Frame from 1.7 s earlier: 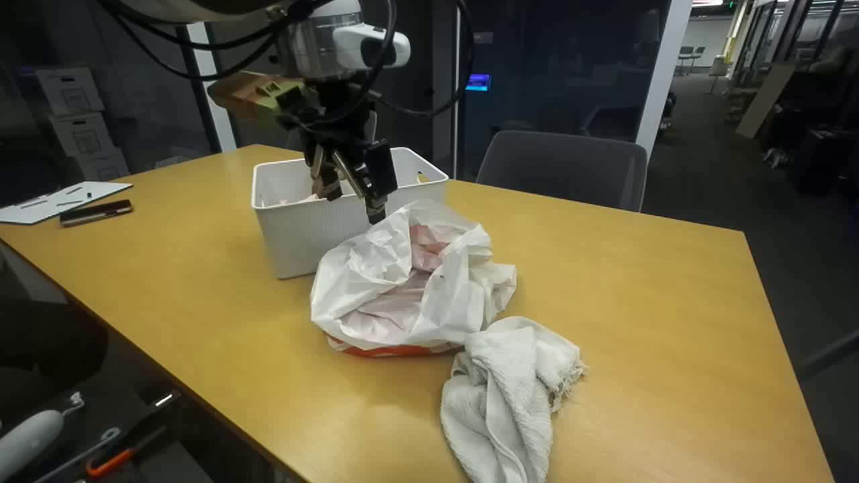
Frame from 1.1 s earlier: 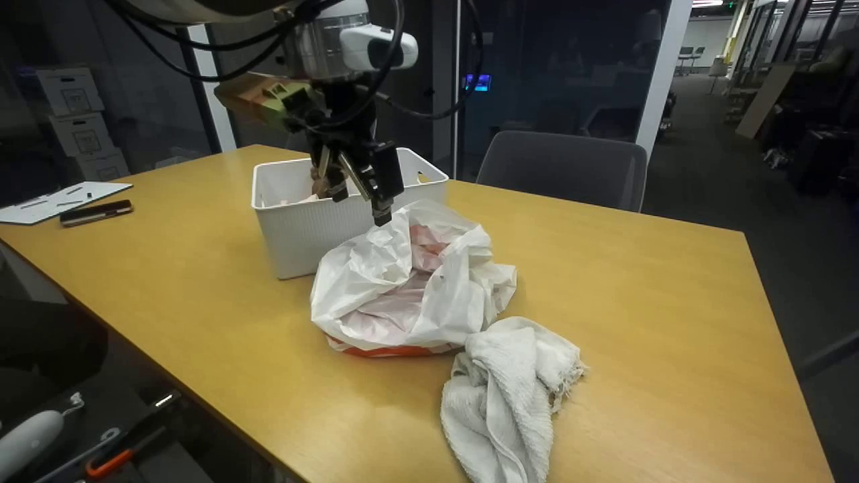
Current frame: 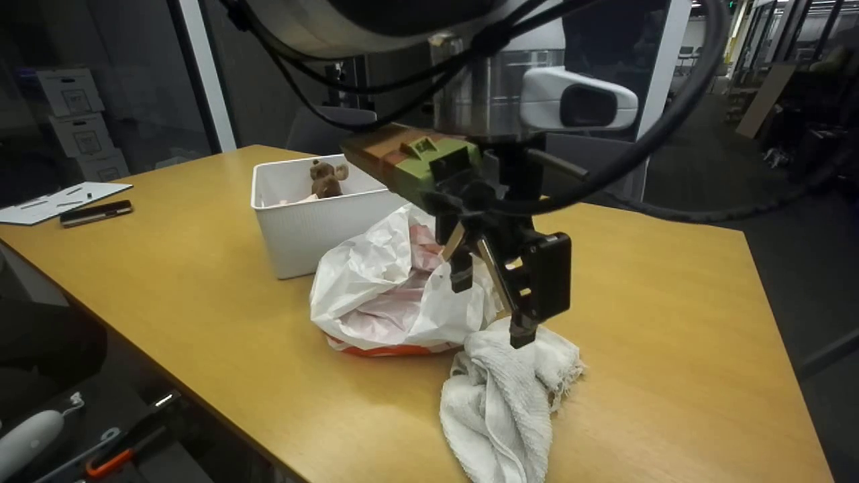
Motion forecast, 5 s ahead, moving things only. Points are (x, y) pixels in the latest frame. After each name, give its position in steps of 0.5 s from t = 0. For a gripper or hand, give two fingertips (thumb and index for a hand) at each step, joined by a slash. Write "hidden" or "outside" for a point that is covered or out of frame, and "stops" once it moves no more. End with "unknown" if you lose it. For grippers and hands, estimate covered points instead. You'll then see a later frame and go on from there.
light grey towel: (507, 397) (507, 397) (507, 397) (509, 400) (515, 408) (520, 416) (533, 387) (557, 301) (581, 215) (525, 188) (455, 233)
gripper: (525, 343)/(466, 294) (528, 363)/(462, 308) (541, 405)/(467, 349) (542, 423)/(465, 383) (556, 426)/(486, 399) (544, 440)/(517, 428) (561, 414)/(552, 408) (585, 332)/(575, 330) (587, 193)/(577, 196) (520, 117)/(512, 122) (447, 224)/(441, 225)

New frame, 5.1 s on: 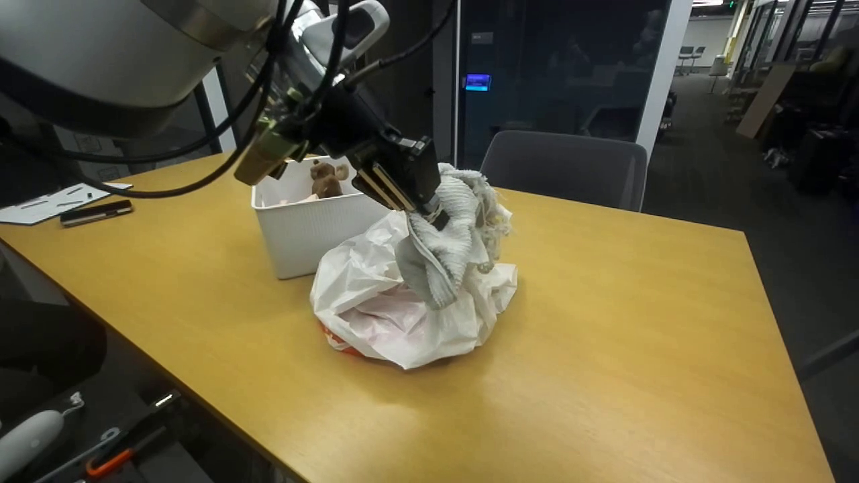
light grey towel: (451, 231) (433, 207) (404, 180) (407, 234) (399, 284) (379, 298) (383, 293) (389, 296) (394, 298) stops
gripper: (444, 224)/(438, 225) (420, 194)/(415, 196) (397, 170)/(391, 172) (413, 205)/(407, 206) (401, 275)/(395, 274) (390, 291)/(384, 290) (389, 275)/(383, 274) (432, 292)/(399, 284) (425, 277)/(372, 265) (408, 292)/(354, 276) (377, 263)/(323, 260)

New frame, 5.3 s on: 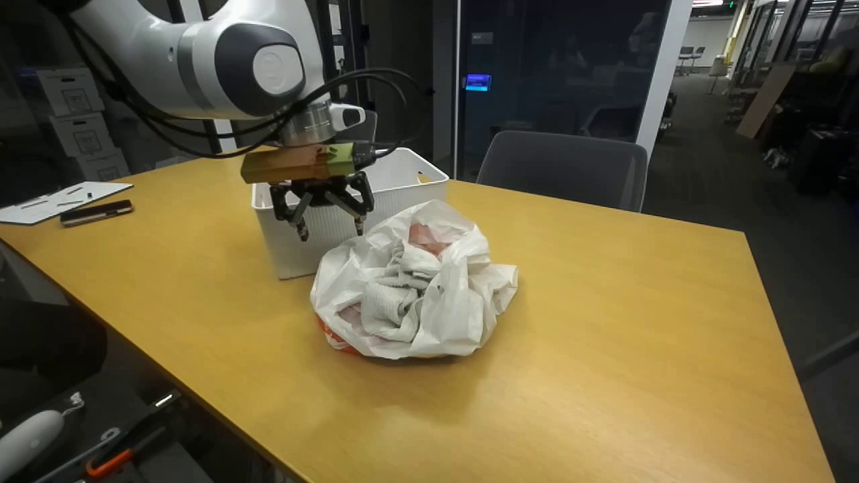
brown plush animal: hidden (329, 197) (329, 197) (329, 197) (329, 197) (339, 196) (338, 189) (347, 144) (364, 119) (377, 153) (391, 228)
human hand: outside outside outside (5, 130)/(19, 138) (9, 154)/(25, 160) (3, 157)/(17, 163) outside outside outside outside outside
gripper: (360, 234)/(309, 240) (372, 183)/(327, 201) (350, 169)/(308, 188) (350, 179)/(313, 198) (352, 175)/(316, 188) (355, 196)/(333, 201) (347, 190)/(340, 192) (350, 139)/(343, 142) (363, 104)/(356, 110) (365, 146)/(357, 152) (393, 224)/(382, 227)

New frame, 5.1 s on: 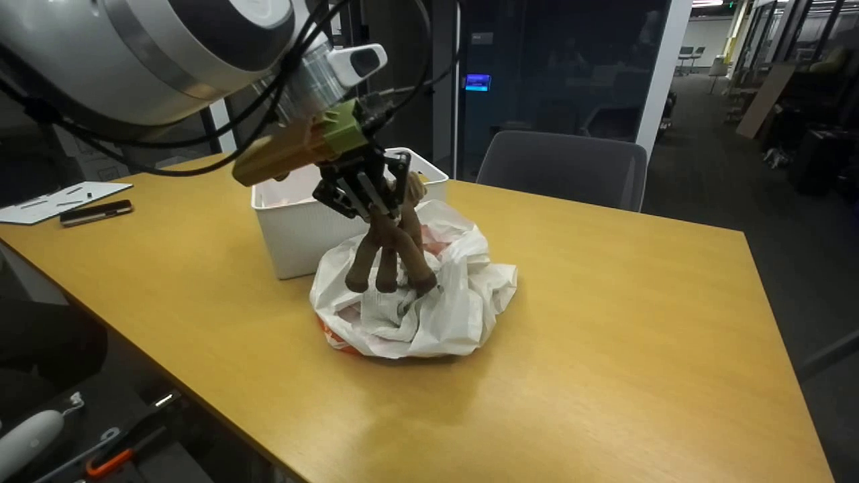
brown plush animal: (393, 237) (386, 262) (404, 260) (407, 264) (410, 269) stops
gripper: (399, 229)/(389, 232) (385, 259)/(375, 259) (414, 253)/(404, 254) (428, 287)/(418, 286) (438, 279)/(407, 276) (444, 231)/(390, 233) (393, 176)/(341, 186) (352, 182)/(304, 192) (352, 202)/(307, 209) (357, 208)/(313, 212) (345, 206)/(301, 209)

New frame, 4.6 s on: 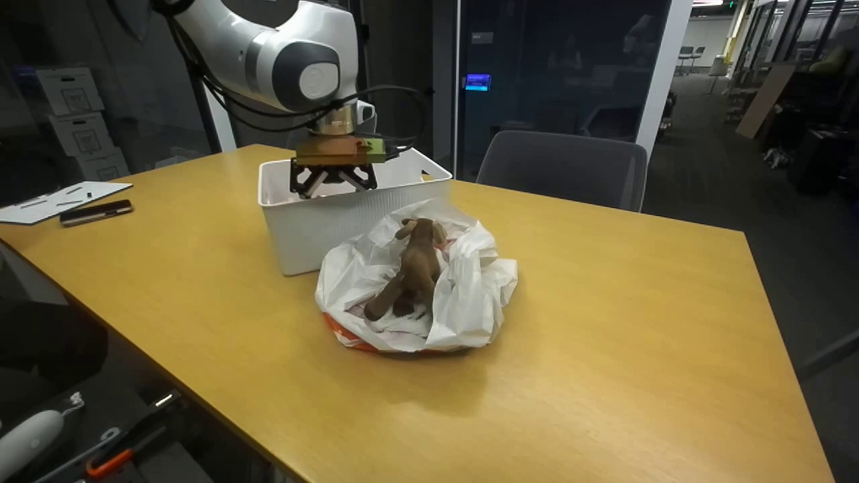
peach printed shirt: (314, 223) (307, 220) hidden hidden hidden hidden (314, 199) (305, 173) (289, 129) (274, 86) (263, 123)
gripper: (357, 208)/(312, 211) (341, 205)/(297, 208) (332, 181)/(291, 194) (331, 185)/(290, 198) (334, 214)/(294, 223) (328, 222)/(310, 226) (328, 198)/(323, 200) (324, 132)/(319, 134) (283, 25)/(278, 30) outside outside

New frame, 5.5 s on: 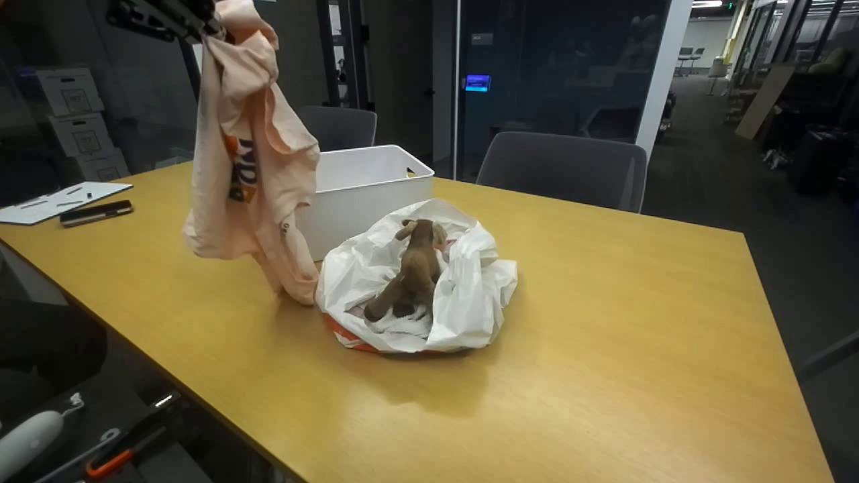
peach printed shirt: (254, 164) (260, 235) (245, 279) (246, 291) (247, 297) (246, 302) (246, 308) (252, 311) (263, 291) (275, 266) (287, 241)
gripper: (233, 46)/(226, 50) (249, 147)/(241, 148) (239, 222)/(231, 222) (251, 235)/(243, 235) (284, 248)/(246, 247) (291, 264)/(232, 259) (293, 293)/(237, 287) (309, 317)/(259, 309) (306, 310)/(285, 306) (284, 270)/(273, 266) (294, 227)/(283, 224)

